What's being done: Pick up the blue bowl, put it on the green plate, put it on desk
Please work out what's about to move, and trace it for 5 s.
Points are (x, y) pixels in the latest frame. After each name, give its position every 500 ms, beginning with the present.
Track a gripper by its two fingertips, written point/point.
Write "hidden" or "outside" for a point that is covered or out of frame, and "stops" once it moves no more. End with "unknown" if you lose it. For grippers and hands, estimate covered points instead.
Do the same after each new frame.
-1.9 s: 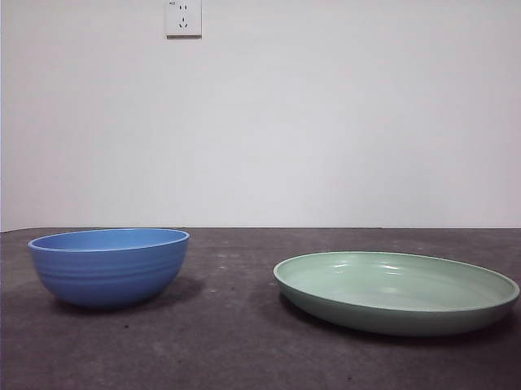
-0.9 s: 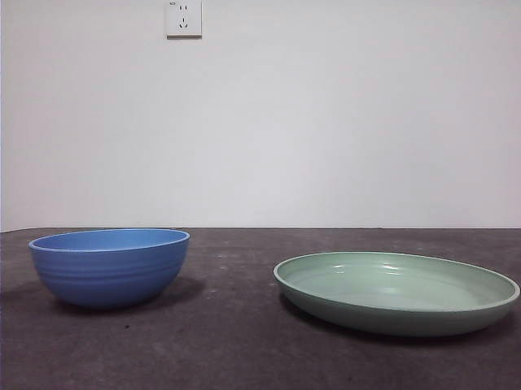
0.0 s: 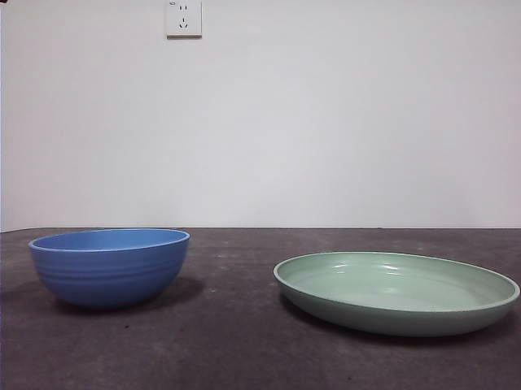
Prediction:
blue bowl: (109, 267) (109, 267) (109, 267) (109, 267) (109, 267) (129, 248) (181, 173) (339, 209) (382, 259) (381, 266) (381, 266)
left gripper: outside outside (0, 83)/(41, 65) (0, 198)/(56, 182) (20, 252)/(67, 242) (60, 241)/(74, 238) (117, 166)/(129, 164) (270, 200)/(280, 198) (309, 236)/(320, 234) (287, 218)/(347, 207) (256, 151)/(333, 128)

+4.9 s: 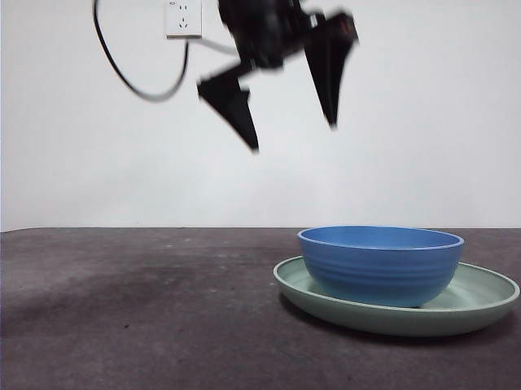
blue bowl: (381, 266) (381, 266) (381, 266) (381, 266) (381, 266) (381, 266) (380, 267) (355, 238) (279, 233) (210, 251) (212, 265)
green plate: (396, 293) (396, 293) (396, 293) (396, 293) (396, 293) (396, 293) (396, 294) (371, 265) (293, 261) (221, 280) (222, 292)
right gripper: outside outside outside (516, 121)/(519, 134) (496, 185)/(519, 199) (468, 264)/(516, 278) (469, 288)/(497, 293) (447, 259)/(461, 261) (376, 252)/(389, 254) (311, 271)/(328, 275) (318, 234)/(367, 252)

